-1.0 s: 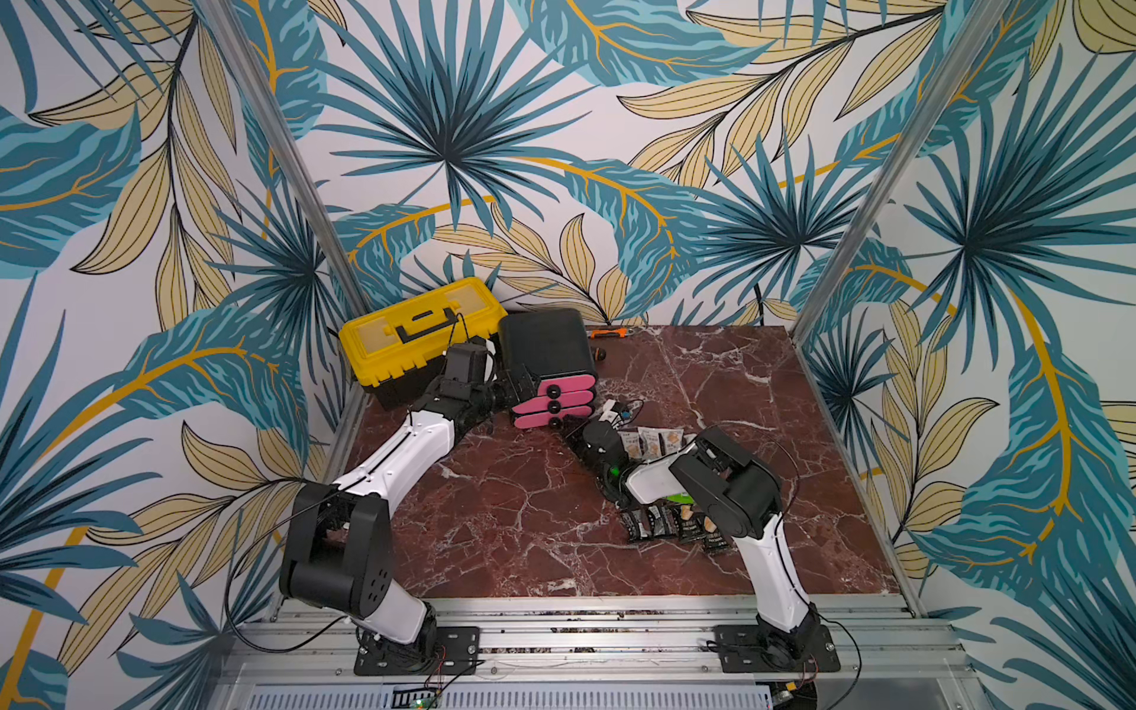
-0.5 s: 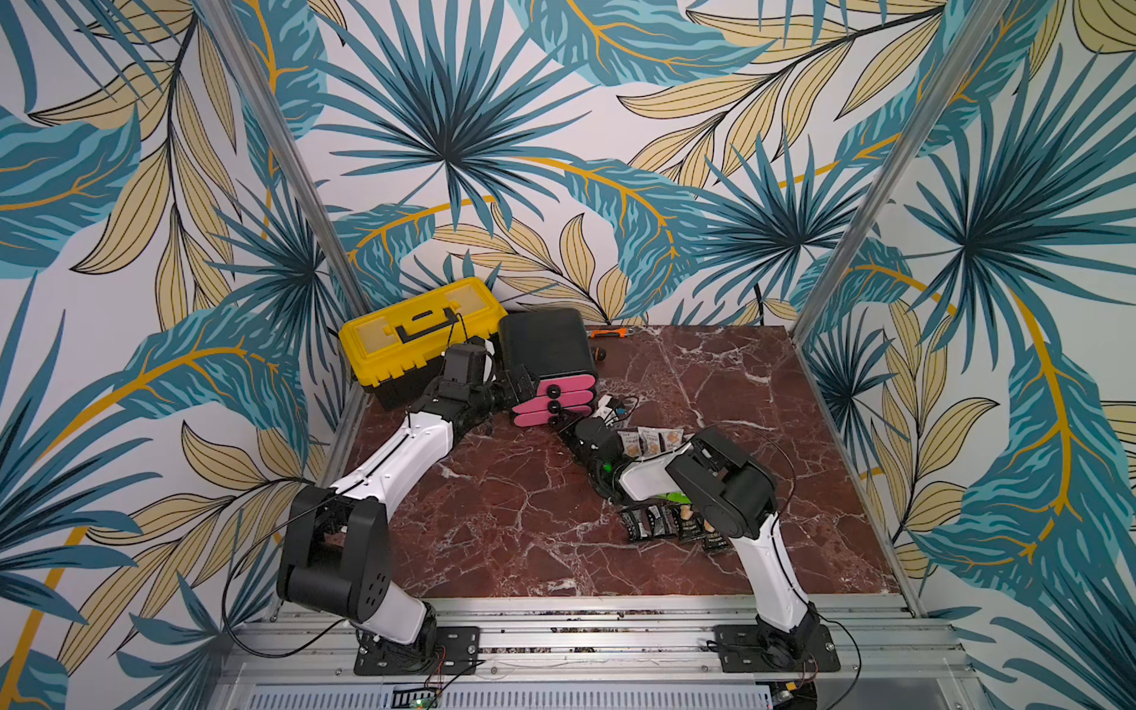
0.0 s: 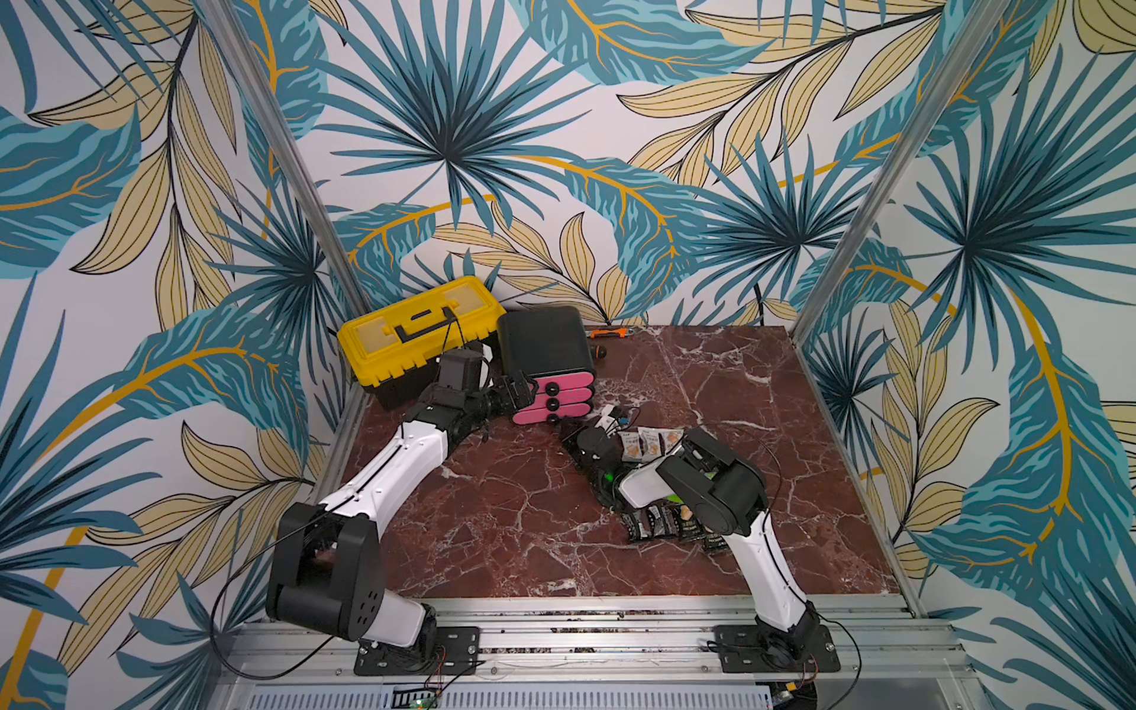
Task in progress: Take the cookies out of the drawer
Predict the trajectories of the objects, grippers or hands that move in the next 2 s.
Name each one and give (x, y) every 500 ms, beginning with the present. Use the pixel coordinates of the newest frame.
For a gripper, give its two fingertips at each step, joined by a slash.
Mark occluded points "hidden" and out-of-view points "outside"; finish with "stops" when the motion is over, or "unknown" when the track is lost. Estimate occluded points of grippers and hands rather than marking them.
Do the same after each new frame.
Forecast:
left gripper: (527, 399)/(515, 373) (501, 419)/(469, 405) (474, 433)/(409, 440) (469, 427)/(407, 434) (464, 421)/(405, 429)
right gripper: (559, 431)/(573, 421) (595, 414)/(630, 409) (650, 400)/(714, 416) (682, 411)/(745, 421) (715, 421)/(777, 427)

